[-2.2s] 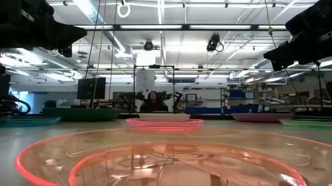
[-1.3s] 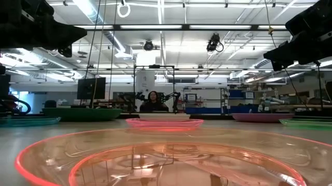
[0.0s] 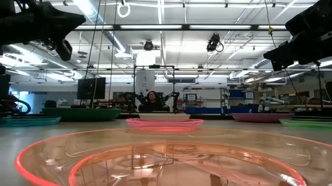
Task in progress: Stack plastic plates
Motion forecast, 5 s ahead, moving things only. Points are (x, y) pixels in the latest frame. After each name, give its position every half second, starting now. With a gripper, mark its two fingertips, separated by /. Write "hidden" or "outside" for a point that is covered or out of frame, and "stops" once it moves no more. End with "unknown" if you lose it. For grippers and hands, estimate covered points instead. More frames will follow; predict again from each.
robot's left gripper: (84, 18)/(83, 16) outside (116, 4)/(116, 0) (118, 87)/(125, 72) (101, 77)/(113, 69) (98, 108)/(119, 101) (34, 102)/(51, 105) (18, 110)/(32, 116) (17, 125)/(26, 128) (45, 115)/(47, 115) (111, 94)/(129, 87)

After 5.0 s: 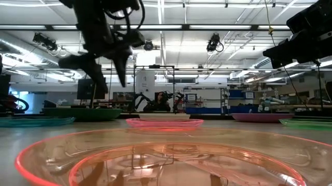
translucent pink plate: (164, 124) (160, 124) (157, 123) (159, 123) (151, 117) (108, 87) (56, 79) (42, 92) (36, 100) (31, 108) (38, 117)
robot's left gripper: (111, 94)/(129, 87) (125, 122)/(147, 113) (122, 125)/(144, 117) (125, 124)/(139, 119) (131, 118)/(131, 118) (89, 70)/(89, 70) (43, 62)/(43, 62) (30, 81)/(31, 81) (25, 81)/(25, 81) (30, 92)/(30, 92) (44, 97)/(46, 97)
robot's right gripper: (266, 53)/(264, 54) (266, 53)/(263, 54) (266, 52)/(263, 53) (265, 51)/(263, 52) (265, 50)/(263, 52) (263, 45)/(261, 46) (254, 18)/(253, 21) outside/(253, 3) (244, 4)/(242, 8) (237, 16)/(236, 19) (237, 17)/(236, 22)

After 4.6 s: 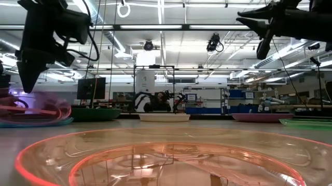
translucent pink plate: (30, 109) (39, 119) stops
translucent green plate: (310, 124) (310, 124) (310, 124) (310, 124) (310, 124) (310, 124) (310, 124) (308, 124) (275, 106) (210, 72) (166, 55)
robot's left gripper: (30, 94)/(30, 94) (44, 97)/(46, 97) (88, 60)/(97, 51) outside outside outside outside outside outside outside outside
robot's right gripper: (237, 15)/(236, 18) (235, 27)/(234, 32) (250, 59)/(251, 63) (291, 98)/(294, 99) (305, 118)/(311, 117) (295, 107)/(307, 104) (306, 126)/(315, 120) (316, 131)/(317, 129) (286, 104)/(286, 104) (265, 47)/(264, 47) (230, 64)/(230, 64)

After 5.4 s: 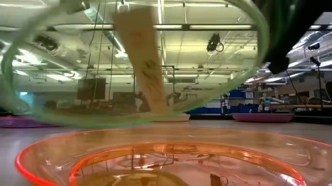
translucent green plate: (139, 51) (172, 95) (169, 149) (162, 158) (162, 158) (162, 158) (162, 158) (162, 158) (162, 158) (138, 156) (88, 119)
translucent orange plate: (179, 160) (173, 160) (163, 160) (161, 161) (161, 161) (161, 161) (161, 161) (161, 161) (161, 161) (138, 159) (89, 122)
robot's left gripper: outside outside outside (109, 75)/(121, 51) (103, 101)/(113, 78) (95, 115)/(98, 95) (112, 118)/(125, 99) (127, 131)/(142, 129) (122, 142)/(141, 134) (117, 146)/(120, 145) (93, 83)/(93, 82)
robot's right gripper: (271, 73)/(269, 72) (299, 86)/(295, 85) (298, 66)/(254, 50) outside outside outside outside outside outside outside outside

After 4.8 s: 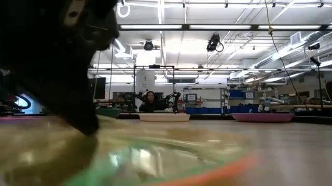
translucent green plate: (106, 153) (60, 68) (44, 82) (36, 94) (36, 103) (37, 116) (38, 119) stops
translucent orange plate: (108, 157) (59, 70) (43, 84) (36, 96) (35, 104) (37, 118) (38, 121) stops
robot's left gripper: (100, 125)/(101, 125) (64, 48)/(64, 48) (43, 69)/(43, 69) (39, 78)/(39, 78) (37, 96)/(38, 96) (37, 98)/(38, 98) (91, 37)/(92, 24) (102, 20)/(101, 4) (109, 36)/(112, 24) (87, 61)/(87, 48) (61, 47)/(43, 26)
robot's right gripper: outside outside outside outside outside outside (301, 34)/(318, 42) outside outside outside outside

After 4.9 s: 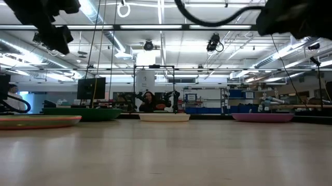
opaque light green plate: hidden hidden hidden (246, 64) (203, 46) (207, 21) (211, 17) (206, 15) (178, 28) (123, 58) (83, 90)
robot's left gripper: (68, 51)/(53, 32) (56, 32)/(34, 6) (71, 14)/outside (114, 7)/outside outside outside outside outside outside (116, 51)/(115, 51) (92, 87)/(92, 88)
robot's right gripper: outside outside outside (262, 49)/(262, 49) (237, 18)/(236, 18) outside outside outside outside outside (233, 6)/(223, 11)

